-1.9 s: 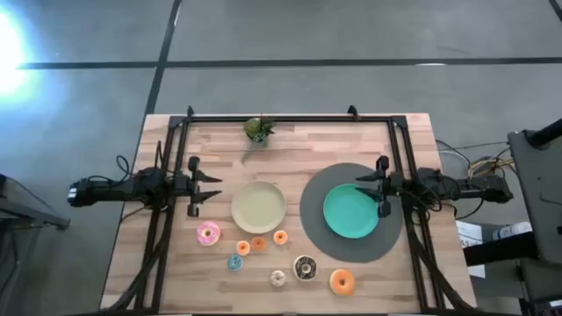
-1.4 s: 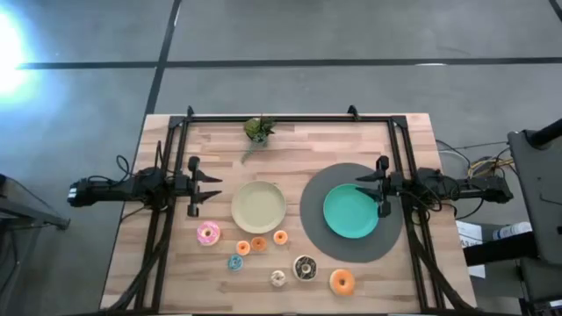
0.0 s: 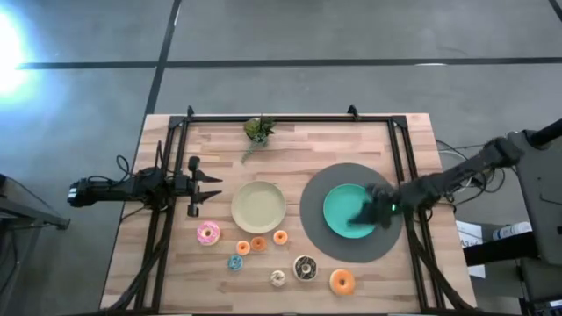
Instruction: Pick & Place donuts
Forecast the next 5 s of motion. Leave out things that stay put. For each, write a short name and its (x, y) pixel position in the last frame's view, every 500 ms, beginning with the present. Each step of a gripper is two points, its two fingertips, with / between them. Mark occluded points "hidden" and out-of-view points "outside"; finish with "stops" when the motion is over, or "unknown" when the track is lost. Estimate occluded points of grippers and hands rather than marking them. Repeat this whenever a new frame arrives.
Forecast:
large purple-frosted donut: (342, 282) (342, 282) (342, 282) (342, 282) (341, 281) (338, 266) (332, 230) (327, 198) (326, 185) (325, 174) (321, 167)
robot's left gripper: (223, 184)/(223, 192) (223, 184)/(223, 192) (223, 184)/(223, 192) (223, 184)/(223, 192) (223, 184)/(223, 192) (223, 184)/(223, 192) (223, 184)/(223, 192) (223, 184)/(223, 192) (217, 161)/(215, 163) (239, 160)/(240, 161) (283, 173)/(282, 176)
robot's right gripper: (348, 230)/(348, 229) (344, 274)/(347, 269) (343, 298)/(346, 283) (341, 300)/(343, 284) (338, 300)/(341, 286) (337, 289)/(338, 288) (320, 237)/(320, 237) (328, 201)/(328, 201) (328, 185)/(328, 186) (324, 171)/(324, 171) (320, 167)/(320, 167)

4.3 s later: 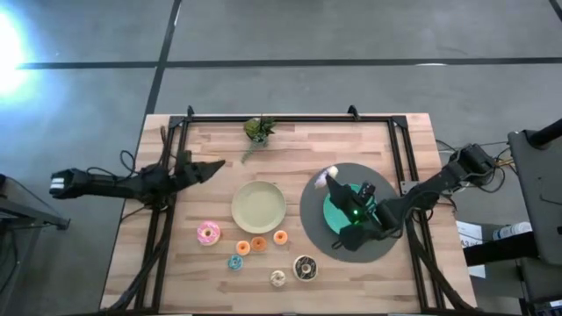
large purple-frosted donut: (326, 177) (323, 170) (320, 162) (316, 154) (304, 152) (302, 155) (302, 157) (301, 159) (301, 161) (302, 165) (304, 169)
robot's left gripper: (228, 161)/(227, 162) (269, 173)/(270, 175) (294, 166)/(293, 167) (300, 155)/(296, 156) (291, 148)/(285, 150) (297, 147)/(291, 147) (297, 146)/(290, 148) (301, 149)/(291, 151) (303, 157)/(293, 160) (302, 158)/(296, 160) (305, 167)/(305, 167)
robot's right gripper: (327, 176)/(327, 176) (320, 168)/(320, 168) (318, 162)/(318, 162) (316, 155)/(316, 155) (306, 155)/(306, 155) (304, 160)/(304, 160) (304, 161)/(304, 161) (304, 162)/(304, 162) (303, 161)/(303, 161) (303, 161)/(303, 161) (303, 172)/(304, 170)

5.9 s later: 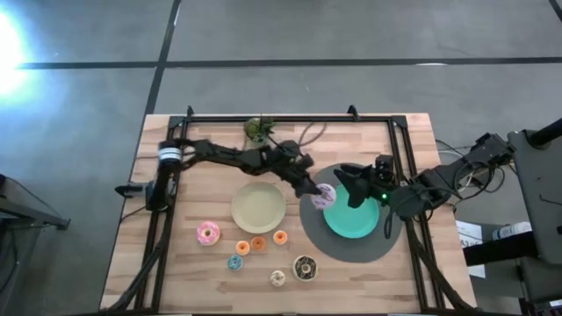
large purple-frosted donut: (323, 197) (330, 199) (337, 201) stops
robot's left gripper: (322, 191)/(322, 191) (337, 194)/(338, 195) (332, 192)/(334, 196) (329, 191)/(331, 196) (331, 193)/(332, 199) (329, 188)/(331, 195) (313, 182)/(314, 190) (275, 193)/(275, 200) (255, 195)/(256, 202) stops
robot's right gripper: (335, 171)/(341, 166) (336, 170)/(342, 166) (337, 171)/(343, 166) (338, 171)/(345, 165) (338, 171)/(345, 166) (338, 175)/(344, 170) (336, 191)/(343, 184) (329, 242)/(335, 233) (311, 262)/(317, 253) (307, 269)/(313, 258) (307, 265)/(313, 255)

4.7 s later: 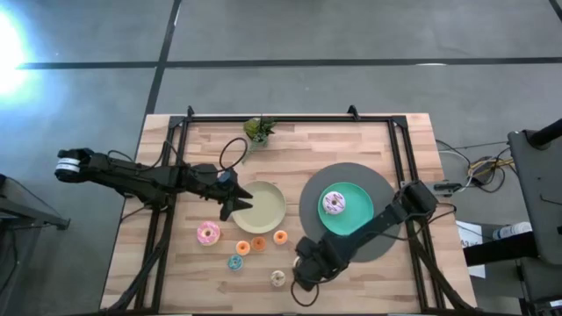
large chocolate donut: (305, 268) (310, 262) (321, 251) hidden hidden (354, 203) (354, 203) hidden hidden hidden hidden
robot's left gripper: (252, 197)/(252, 204) (252, 197)/(252, 204) (252, 197)/(252, 204) (252, 197)/(252, 204) (252, 194)/(253, 201) (252, 194)/(253, 201) (253, 194)/(255, 201) (233, 210)/(235, 217) (199, 210)/(202, 218) (202, 222)/(205, 229) (204, 228)/(207, 234)
robot's right gripper: (308, 266)/(315, 256) (307, 262)/(312, 256) (319, 252)/(320, 252) (361, 218)/(362, 218) (360, 201)/(361, 201) (354, 201)/(363, 200) (349, 199)/(360, 196) (307, 221)/(314, 213) (303, 223)/(309, 214) stops

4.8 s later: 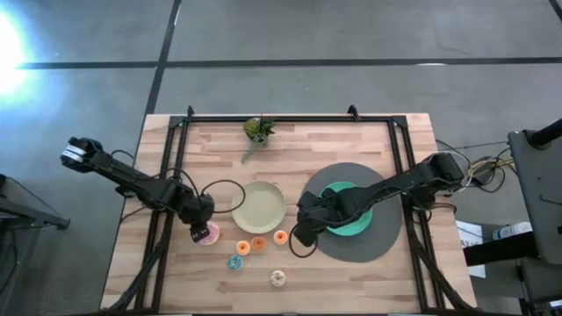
large pink donut: (208, 233) (212, 236) (224, 232) (247, 220) (263, 216) (268, 215) (270, 214) hidden hidden hidden hidden
robot's left gripper: (200, 222)/(204, 229) (209, 231)/(211, 235) (225, 230)/(225, 230) (250, 210)/(250, 210) (267, 210)/(267, 210) (266, 207)/(267, 210) (259, 196)/(262, 207) (241, 194)/(245, 204) (239, 195)/(243, 204) (238, 195)/(243, 205) (230, 208)/(233, 218)
robot's right gripper: (302, 222)/(309, 213) (303, 224)/(310, 215) (286, 232)/(293, 227) (264, 219)/(272, 215) (264, 219)/(273, 214) (272, 219)/(275, 217) (282, 214)/(283, 214) (338, 215)/(338, 215) (346, 224)/(347, 224) (354, 219)/(362, 218) (344, 209)/(355, 203)

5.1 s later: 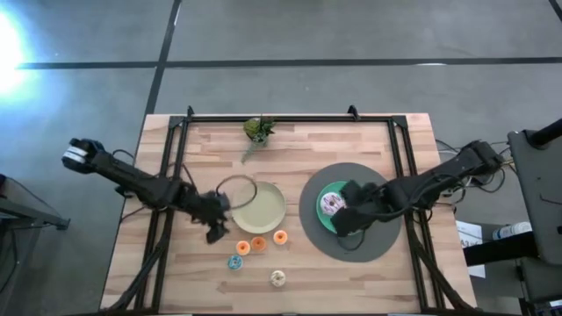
small blue donut: (235, 262) (235, 262) (235, 262) (238, 257) (238, 231) (247, 209) (246, 203) stops
robot's left gripper: (227, 222)/(229, 232) (225, 243)/(227, 253) (231, 252)/(235, 263) (234, 261)/(235, 263) (240, 222)/(240, 223) (242, 205)/(244, 210) (237, 231)/(238, 237) (243, 250)/(243, 257) (243, 248)/(244, 255) (241, 250)/(241, 251) (252, 246)/(252, 246)
robot's right gripper: (336, 214)/(346, 205) (313, 234)/(318, 220) (315, 235)/(320, 221) (316, 237)/(321, 224) (315, 234)/(320, 222) (315, 235)/(321, 223) (315, 236)/(321, 223) (314, 231)/(320, 219) (314, 231)/(320, 219) (312, 235)/(318, 223) (283, 243)/(283, 228)

